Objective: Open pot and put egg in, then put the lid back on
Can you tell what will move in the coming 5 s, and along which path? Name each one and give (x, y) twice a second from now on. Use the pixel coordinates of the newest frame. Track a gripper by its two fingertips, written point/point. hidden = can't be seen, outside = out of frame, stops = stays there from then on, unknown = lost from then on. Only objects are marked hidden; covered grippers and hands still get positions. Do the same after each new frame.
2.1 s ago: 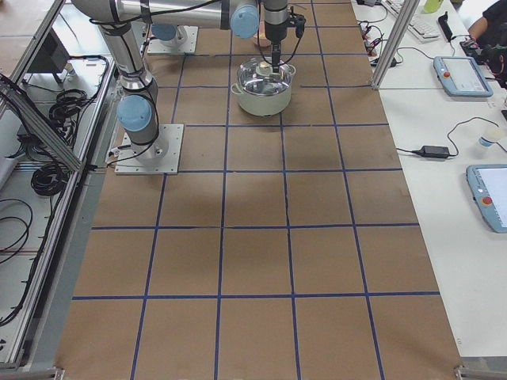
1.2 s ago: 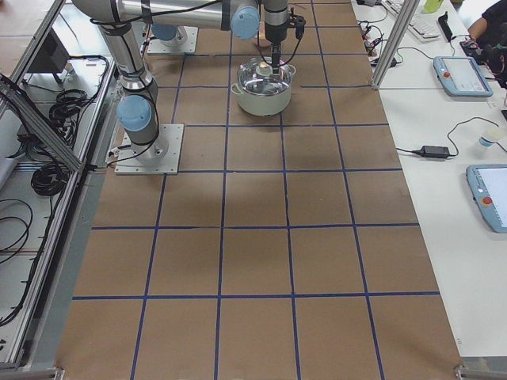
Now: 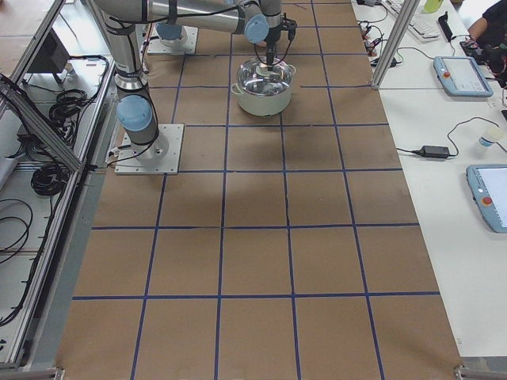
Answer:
glass pot lid: (265, 75) (265, 75) (265, 75) (267, 74) (271, 75) (278, 85) (281, 93) (282, 99) stops
black robot gripper: (269, 68)/(269, 62) (267, 70)/(267, 64) (265, 72)/(265, 66) (268, 71)/(268, 66) (273, 71)/(273, 66) (281, 81)/(280, 76) (284, 89)/(284, 85) (286, 95)/(285, 89) stops

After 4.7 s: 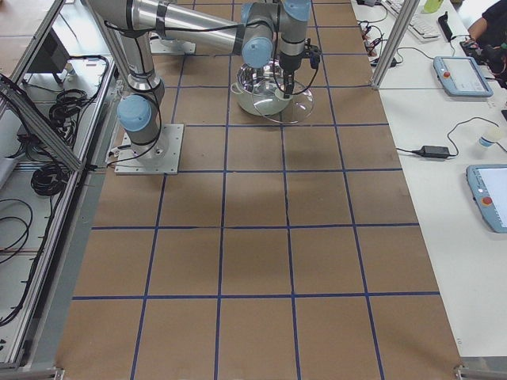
glass pot lid: (284, 101) (283, 101) (282, 101) (282, 101) (282, 101) (281, 101) (281, 100) (281, 99) (281, 98) (281, 96) (276, 87)
black robot gripper: (287, 97)/(286, 92) (286, 97)/(286, 92) (286, 97)/(285, 92) (286, 97)/(285, 92) (286, 97)/(285, 91) (285, 97)/(284, 91) (285, 96)/(284, 90) (285, 95)/(284, 89) (285, 94)/(284, 88) (284, 93)/(284, 87) (279, 83)/(278, 78)

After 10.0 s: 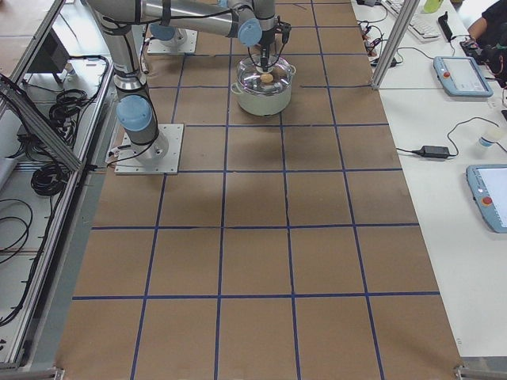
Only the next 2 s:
black robot gripper: (265, 71)/(265, 66) (266, 72)/(266, 65) (269, 72)/(268, 65) (273, 73)/(272, 65) (278, 74)/(277, 66)

